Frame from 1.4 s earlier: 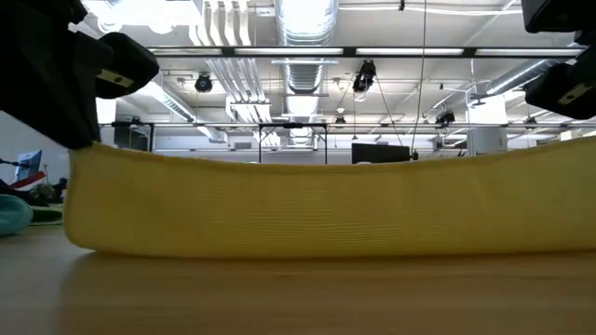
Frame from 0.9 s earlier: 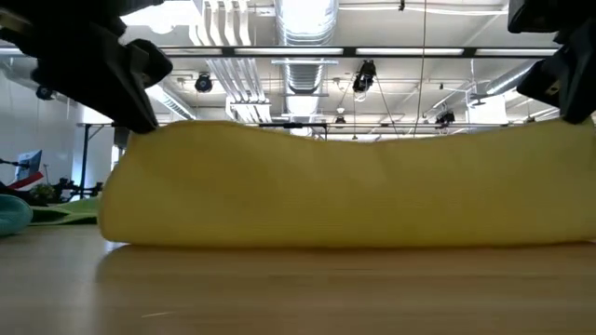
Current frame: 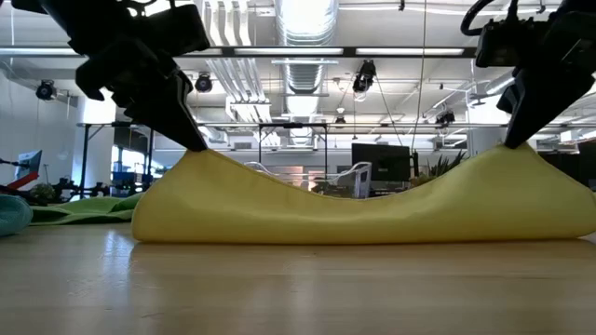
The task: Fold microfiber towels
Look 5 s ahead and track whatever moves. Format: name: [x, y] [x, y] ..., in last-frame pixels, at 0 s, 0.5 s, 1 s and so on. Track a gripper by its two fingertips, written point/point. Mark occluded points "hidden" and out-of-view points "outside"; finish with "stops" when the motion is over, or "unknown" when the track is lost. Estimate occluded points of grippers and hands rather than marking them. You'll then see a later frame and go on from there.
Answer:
yellow microfiber towel: [365, 207] [362, 206] [358, 205] [355, 208] [358, 219] [360, 221] [361, 223] [361, 223] [361, 223] [360, 223] [354, 225]
robot's left gripper: [205, 150]/[205, 150] [212, 151]/[212, 151] [205, 161]/[205, 161] [210, 167]/[210, 167] [203, 198]/[203, 198] [208, 199]/[208, 199] [211, 190]/[211, 198] [251, 139]/[252, 140] [217, 184]/[216, 183] [210, 218]/[210, 218] [193, 225]/[193, 225]
robot's right gripper: [507, 149]/[507, 149] [487, 154]/[487, 154] [476, 159]/[476, 159] [479, 181]/[479, 181] [477, 202]/[477, 202] [471, 200]/[472, 199] [459, 175]/[462, 176] [437, 67]/[440, 79] [431, 14]/[432, 29] [417, 27]/[418, 43] [448, 21]/[448, 36]

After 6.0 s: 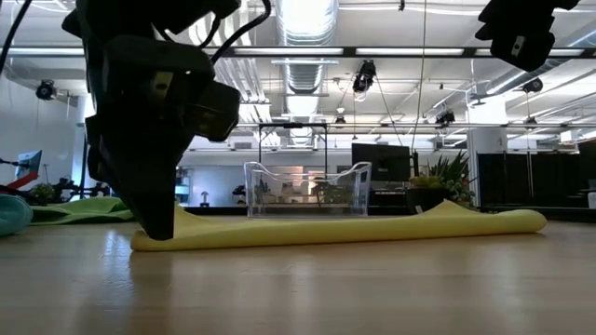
yellow microfiber towel: [341, 229] [338, 229] [338, 229] [334, 231] [329, 234] [326, 240] [326, 249] [326, 249] [326, 249] [318, 252] [303, 252]
robot's left gripper: [164, 238]/[164, 237] [245, 224]/[245, 223] [210, 175]/[210, 175] [188, 223]/[188, 223] [177, 232]/[177, 232] [232, 282]/[232, 282] [323, 138]/[323, 138] [370, 151]/[370, 151] [423, 192]/[423, 192] [394, 226]/[394, 226] [331, 236]/[331, 236]
robot's right gripper: [481, 25]/[478, 37] [486, 20]/[482, 33] outside/[496, 14] outside/[510, 4] outside/[520, 12] outside/[518, 12] [524, 29]/[518, 43] [503, 23]/[501, 37] outside/[473, 13] outside/[466, 0] outside/[464, 1]

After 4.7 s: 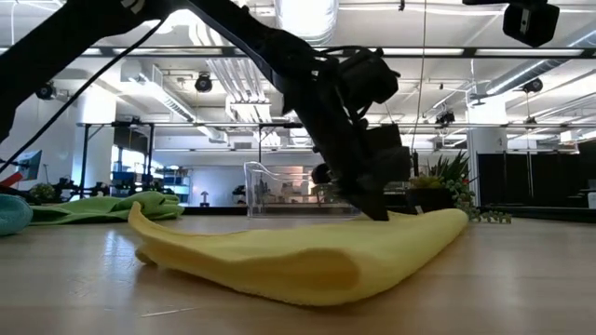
yellow microfiber towel: [315, 253] [295, 251] [300, 255] stops
robot's left gripper: [373, 234]/[373, 234] [302, 234]/[302, 234] [282, 209]/[282, 209] [232, 117]/[232, 117] outside outside [103, 160]/[1, 206] [149, 198]/[60, 275] [199, 229]/[127, 304] [178, 266]/outside [138, 300]/outside
robot's right gripper: outside/[464, 2] outside/[463, 0] outside outside outside/[442, 11] outside outside outside outside outside outside

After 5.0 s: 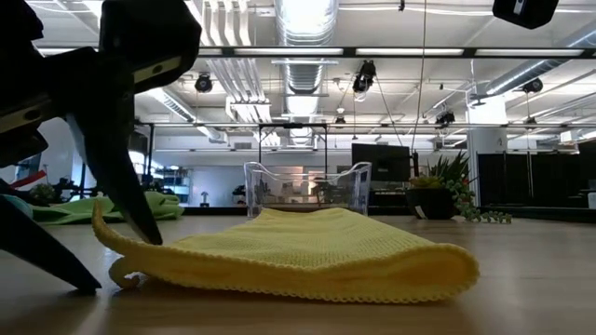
yellow microfiber towel: [300, 255] [300, 255] [298, 257] [294, 260] [294, 260] [294, 260] [294, 260] [293, 259] [284, 258] [276, 240] [285, 174]
robot's left gripper: [138, 300]/outside [137, 302]/[100, 332] [131, 311]/[107, 331] [113, 321]/[112, 321] [107, 301]/[107, 301] [114, 299]/[114, 299] [115, 298]/[115, 298] [117, 297]/[117, 297] [119, 296]/[118, 296] [122, 260]/[122, 260] [136, 175]/[135, 175]
robot's right gripper: outside outside outside outside outside [537, 134]/[417, 131] [476, 227]/[424, 208] [477, 264]/[427, 239] [430, 267]/[405, 253] [438, 261]/[438, 261] [430, 74]/[430, 75]

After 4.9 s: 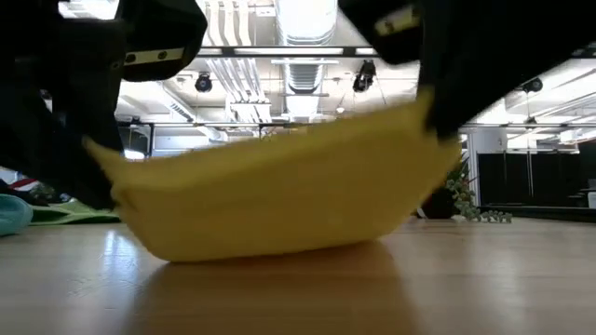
yellow microfiber towel: [283, 189] [293, 114] [274, 141] [277, 194] [294, 196] [287, 207] [287, 210] [288, 209] [288, 200] [291, 190] [290, 167]
robot's left gripper: [132, 195]/[132, 195] [119, 46]/[119, 46] [123, 57]/[123, 57] [188, 145]/[188, 145] [225, 158]/[225, 158] [242, 174]/[242, 174] [250, 181]/[250, 181] [258, 170]/[258, 170] [257, 166]/[257, 166] [255, 154]/[255, 154] [189, 36]/[189, 36]
robot's right gripper: [432, 116]/[431, 116] [478, 1]/[478, 2] [430, 69]/[430, 69] [406, 131]/[406, 131] [395, 143]/[395, 143] [373, 164]/[373, 164] [359, 174]/[359, 174] [356, 173]/[356, 173] [350, 167]/[350, 167] [359, 155]/[359, 155] [424, 44]/[424, 44]

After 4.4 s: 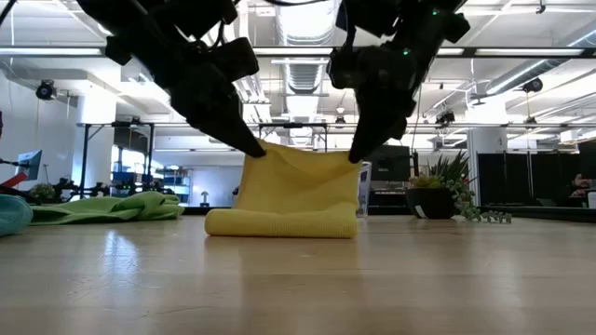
yellow microfiber towel: [292, 195] [291, 172] [290, 149] [293, 132] [313, 138] [315, 138] [317, 138] [318, 138] [312, 140] [291, 157] [270, 174]
robot's left gripper: [261, 157]/[261, 157] [198, 81]/[198, 81] outside outside outside outside outside outside outside outside [177, 82]/[177, 82]
robot's right gripper: [354, 160]/[354, 160] [402, 81]/[402, 81] outside outside outside outside/[517, 88] outside/[505, 117] [545, 58]/[542, 61] [554, 56]/[554, 56] [435, 17]/[435, 17] [364, 89]/[364, 89]

